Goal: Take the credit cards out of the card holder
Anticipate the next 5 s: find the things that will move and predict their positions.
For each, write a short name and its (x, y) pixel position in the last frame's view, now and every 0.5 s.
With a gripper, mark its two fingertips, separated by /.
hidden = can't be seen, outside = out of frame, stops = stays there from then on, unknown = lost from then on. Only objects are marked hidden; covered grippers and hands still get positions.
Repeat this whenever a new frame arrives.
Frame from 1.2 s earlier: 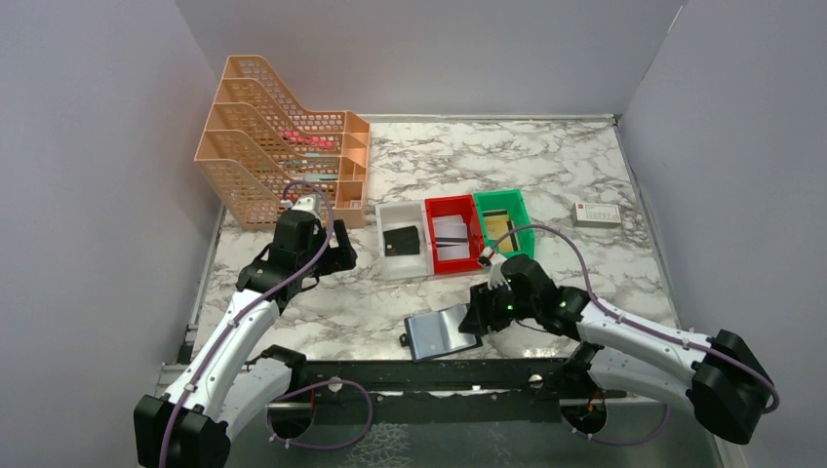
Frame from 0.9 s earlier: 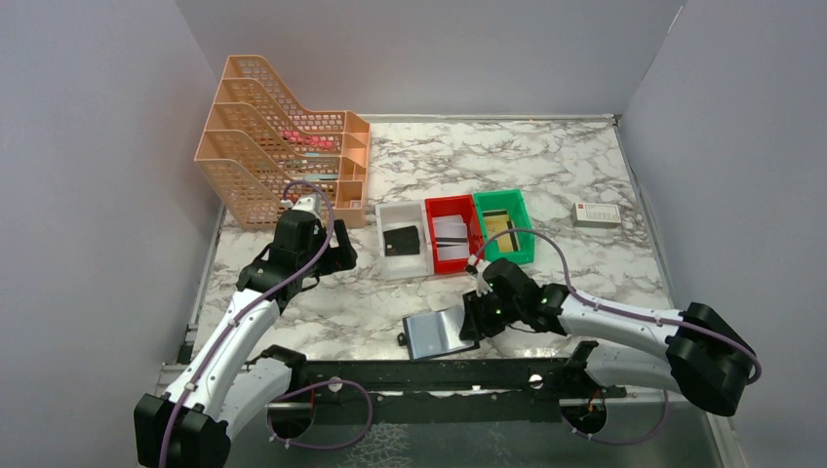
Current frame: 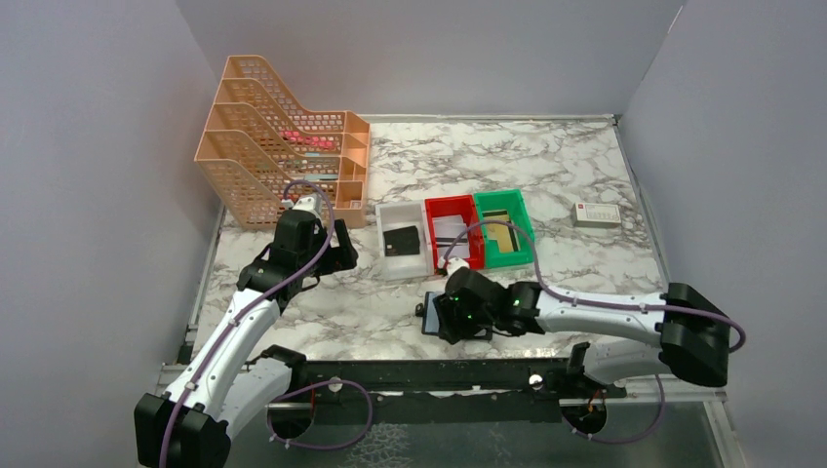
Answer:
black card holder with clear sleeves: (457, 317) (457, 317) (457, 317) (457, 317) (457, 317) (457, 317) (447, 318) stops
robot's right gripper: (440, 333)/(456, 324) (435, 332)/(455, 322) (437, 312)/(459, 301) (430, 327)/(452, 315) (428, 329)/(455, 316) (427, 319)/(455, 310) (433, 319)/(454, 313) (439, 316)/(447, 313) (454, 310)/(460, 309) (460, 301)/(474, 300) (431, 321)/(449, 310)

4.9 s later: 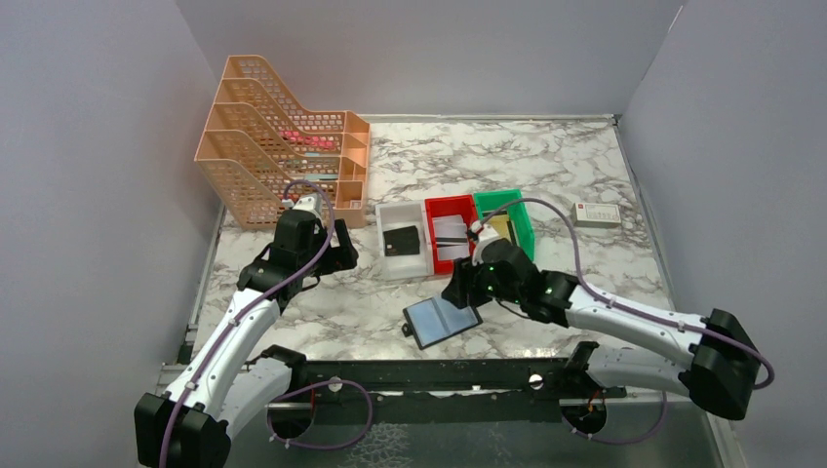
robot's right gripper: (443, 295)/(458, 289) (417, 334)/(438, 316) (418, 334)/(436, 319) (424, 327)/(437, 318) (420, 330)/(440, 316) (424, 323)/(433, 318) (438, 313)/(443, 310) (443, 318)/(469, 305) (431, 304)/(456, 293) (446, 313)/(477, 299) (447, 309)/(466, 301)

